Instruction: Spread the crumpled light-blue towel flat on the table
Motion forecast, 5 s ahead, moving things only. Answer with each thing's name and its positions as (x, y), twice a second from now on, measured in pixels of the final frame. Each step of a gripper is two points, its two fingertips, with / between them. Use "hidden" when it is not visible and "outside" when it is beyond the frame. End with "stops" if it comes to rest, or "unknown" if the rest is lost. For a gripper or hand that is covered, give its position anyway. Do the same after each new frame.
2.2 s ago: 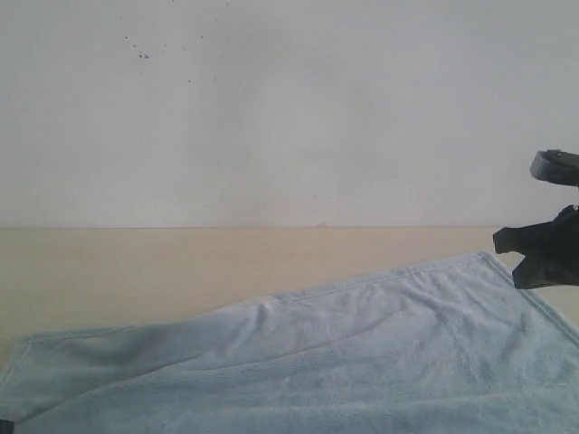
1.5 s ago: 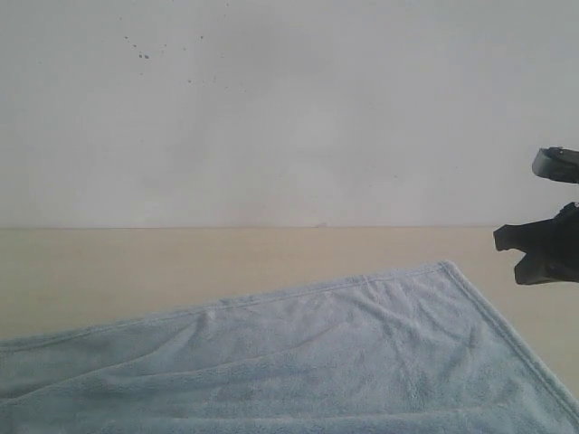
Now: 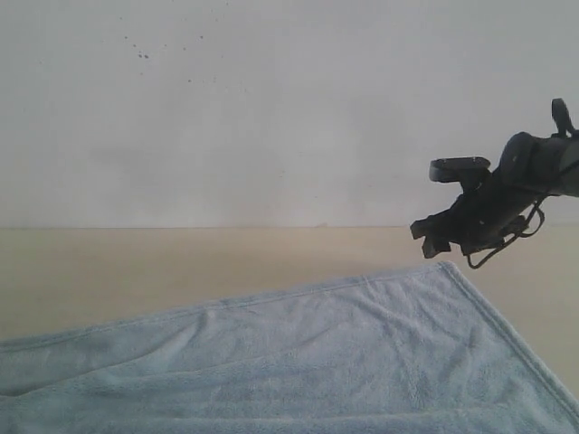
light-blue towel: (312, 370) (312, 370) (313, 369) (318, 364) (318, 364) (317, 364) (317, 356) (307, 329) (299, 309) (295, 296) (291, 271)
robot's left gripper: outside outside outside outside outside/(13, 342) outside outside outside outside outside outside
robot's right gripper: (424, 252)/(461, 250) (428, 280)/(461, 277) (444, 283)/(446, 283) (450, 259)/(452, 258) (448, 258)/(450, 258) (445, 257)/(447, 257) (445, 234)/(447, 234) (473, 175)/(475, 175) (577, 136)/outside outside outside

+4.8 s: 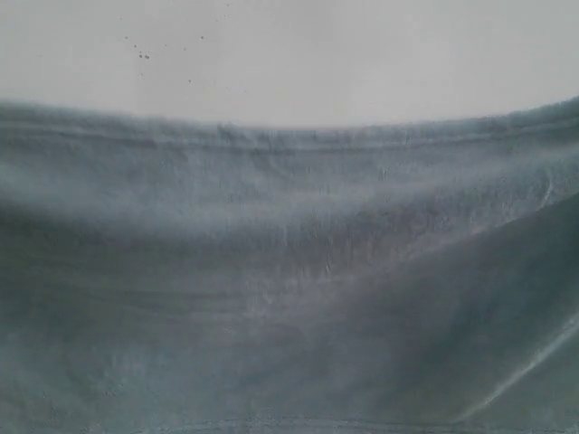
light-blue towel: (289, 277) (294, 262) (294, 287) (292, 321) (291, 350) (290, 360) stops
robot's left gripper: outside outside outside outside (19, 230)/(24, 231) outside/(31, 214) outside outside outside outside outside
robot's right gripper: outside outside outside outside (504, 207)/(507, 207) (483, 170)/(508, 167) (554, 218)/(554, 218) outside outside (570, 395)/(570, 395) (563, 415)/(563, 415)

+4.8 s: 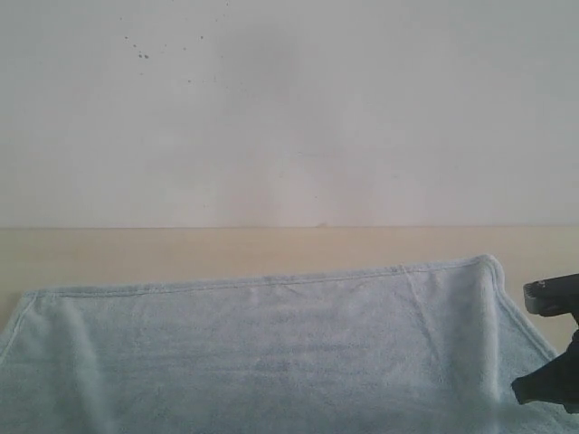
robot's right gripper: (566, 401)/(566, 401) (563, 423)/(563, 423) outside outside outside outside outside outside outside outside outside

